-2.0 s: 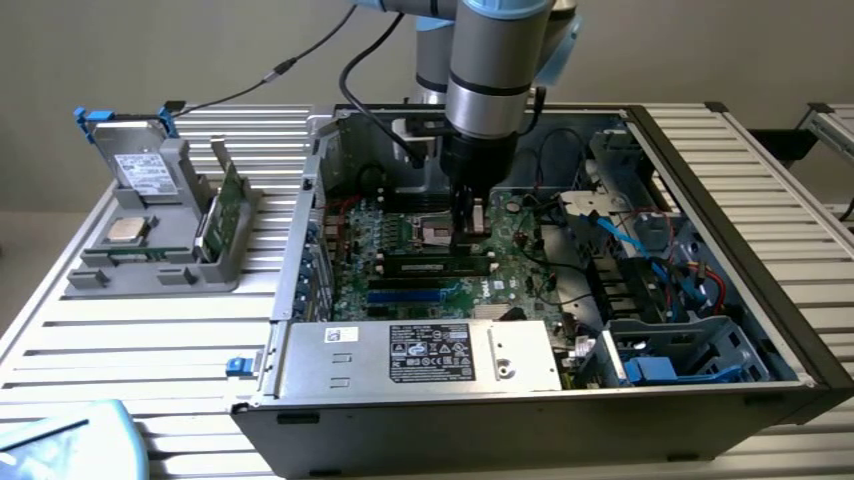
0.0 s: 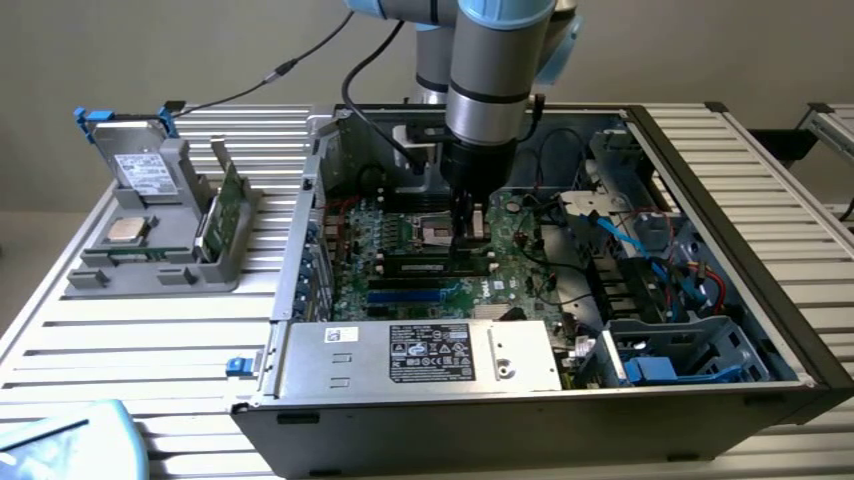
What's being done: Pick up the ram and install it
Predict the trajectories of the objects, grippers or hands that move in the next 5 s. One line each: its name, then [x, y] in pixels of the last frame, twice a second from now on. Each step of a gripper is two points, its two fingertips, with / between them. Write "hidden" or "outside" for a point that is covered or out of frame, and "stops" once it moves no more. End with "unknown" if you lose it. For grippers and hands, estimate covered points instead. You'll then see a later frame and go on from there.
gripper: [459, 257]/[459, 257] [458, 257]/[459, 257] [458, 257]/[458, 257] [453, 257]/[453, 257] [445, 257]/[445, 257] [439, 257]/[439, 257] [433, 257]/[433, 258] stops

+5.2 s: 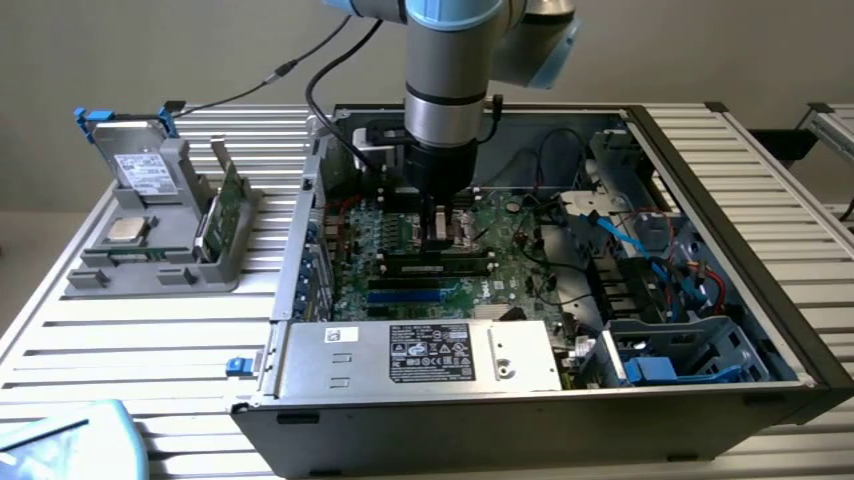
gripper: [430, 258]/[430, 258] [430, 253]/[430, 254] [431, 248]/[431, 248] [438, 245]/[438, 245] stops

